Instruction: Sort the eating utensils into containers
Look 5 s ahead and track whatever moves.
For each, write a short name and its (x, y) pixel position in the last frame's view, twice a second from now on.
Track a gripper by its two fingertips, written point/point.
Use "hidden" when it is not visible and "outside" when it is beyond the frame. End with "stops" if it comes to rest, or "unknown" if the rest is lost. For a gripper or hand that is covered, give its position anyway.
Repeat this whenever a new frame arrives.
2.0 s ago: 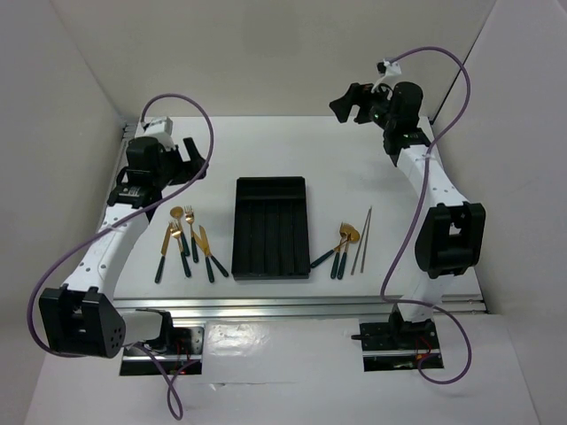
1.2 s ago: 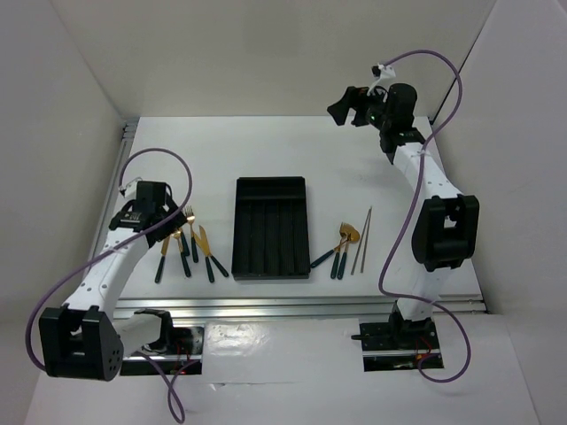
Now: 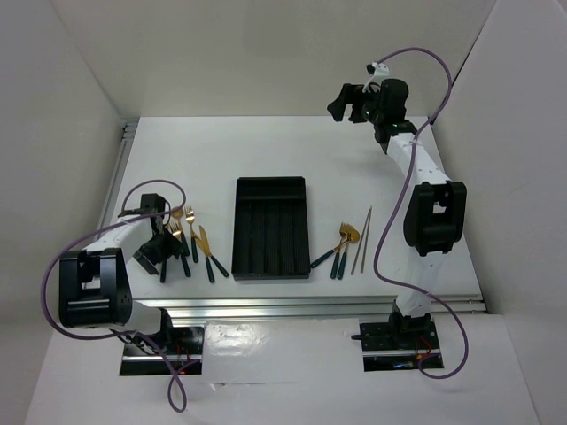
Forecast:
gold knife with dark green handle: (165, 252) (165, 251) (164, 249) (170, 237) (221, 199) (227, 213) (234, 226) hidden (242, 241) stops
robot's left gripper: (158, 272)/(174, 258) (166, 264)/(169, 261) (168, 262)/(168, 262) (175, 248)/(175, 248) (234, 213)/(234, 213) (243, 229)/(243, 229) (241, 241)/(241, 241) (240, 247)/(240, 247) (234, 246)/(251, 244) (226, 211)/(248, 207) (174, 252)/(198, 237)

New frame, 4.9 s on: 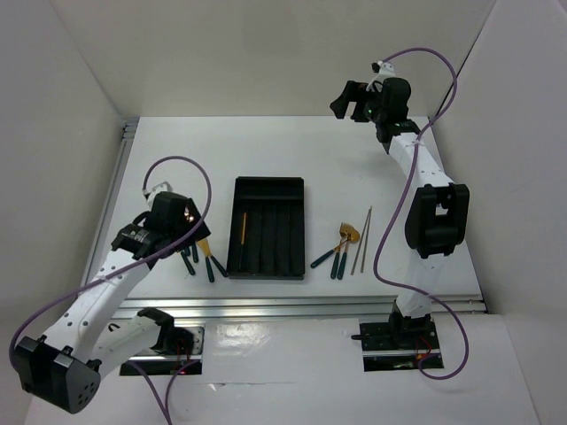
robot's left gripper: (181, 243)/(206, 230) (176, 263)/(195, 249) (175, 270)/(196, 252) (175, 269)/(197, 250) (175, 270)/(196, 252) (174, 272)/(196, 253) (175, 272)/(195, 255) (174, 275)/(190, 261) (174, 277)/(189, 264) (178, 275)/(188, 266) (185, 268)/(185, 268)

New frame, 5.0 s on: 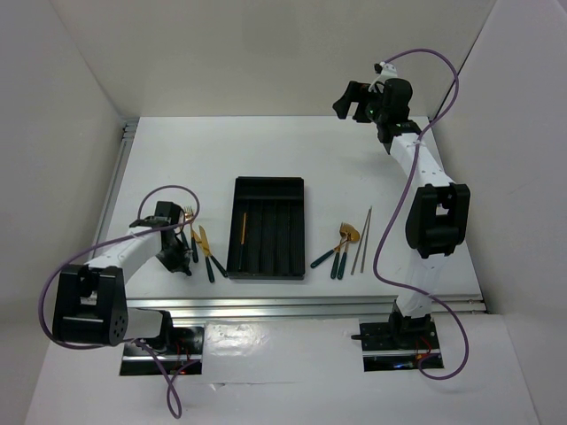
gold fork with dark green handle: (180, 249) (181, 231) (222, 219) (242, 213) (247, 213) (247, 213) (250, 218) hidden (254, 238) stops
robot's left gripper: (185, 268)/(185, 268) (187, 249)/(187, 249) (226, 240)/(226, 240) (242, 237)/(242, 237) (246, 235)/(246, 235) (247, 235)/(247, 235) (249, 237)/(249, 237) (253, 247)/(253, 247) (252, 253)/(252, 253) (245, 240)/(262, 236) (205, 234)/(232, 222)

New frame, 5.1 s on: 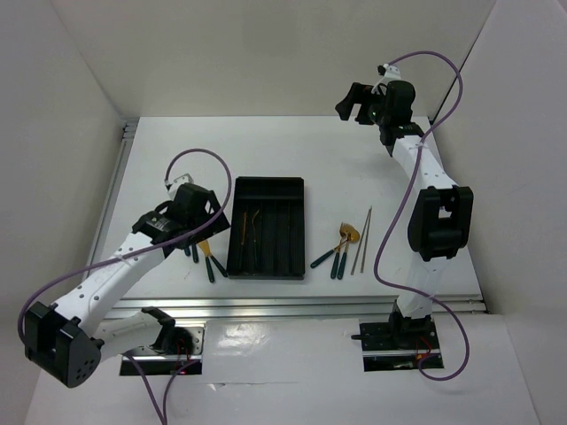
gold spoon with dark green handle: (182, 231) (182, 231) (182, 231) (182, 231) (182, 231) (182, 231) (182, 231) (182, 231) (181, 231) (180, 227) (191, 212)
robot's left gripper: (199, 236)/(226, 223) (196, 239)/(223, 226) (193, 242)/(218, 229) (192, 244)/(216, 230) (187, 251)/(208, 238) (178, 253)/(191, 243) (175, 252)/(187, 243) (176, 250)/(187, 243) (179, 247)/(185, 242) (182, 242)/(183, 241) (191, 224)/(192, 224)

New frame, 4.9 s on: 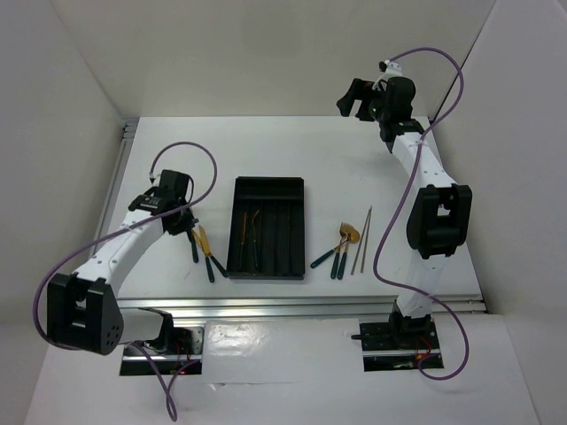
gold spoon with dark green handle: (183, 213) (238, 207) (266, 221) (270, 231) (269, 236) stops
robot's left gripper: (187, 227)/(188, 227) (239, 226)/(240, 226) (266, 238)/(267, 238) (271, 239)/(272, 239) (270, 243)/(271, 243) (266, 247)/(270, 246) (263, 232)/(278, 230) (223, 225)/(245, 218) (211, 229)/(235, 221) (205, 230)/(231, 219) (202, 232)/(227, 222)
robot's right gripper: (339, 103)/(363, 105) (344, 101)/(368, 106) (349, 102)/(373, 107) (351, 103)/(376, 108) (350, 104)/(375, 109) (351, 103)/(376, 109) (349, 104)/(374, 109) (346, 104)/(371, 109) stops

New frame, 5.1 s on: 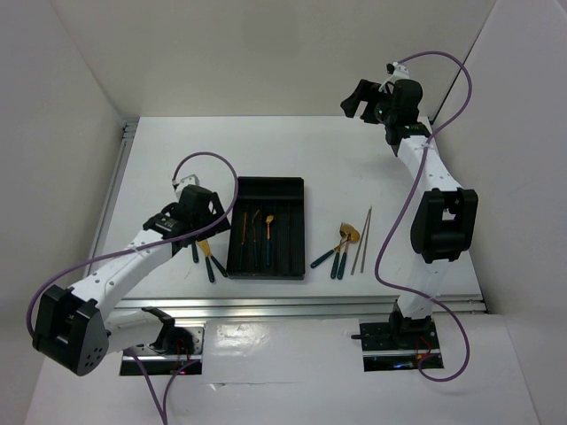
gold fork with dark green handle: (192, 234) (192, 234) (192, 234) (192, 234) (190, 234) (189, 234) (204, 230) (230, 225) (257, 219) (258, 220) (255, 229)
robot's left gripper: (201, 232)/(226, 222) (184, 243)/(205, 232) (182, 254)/(198, 244) (183, 258)/(197, 250) (187, 252)/(195, 247) (192, 246)/(193, 246) (194, 244)/(195, 243) (225, 236)/(226, 235) (258, 237)/(259, 237) (258, 237)/(259, 236) (252, 242)/(253, 242)

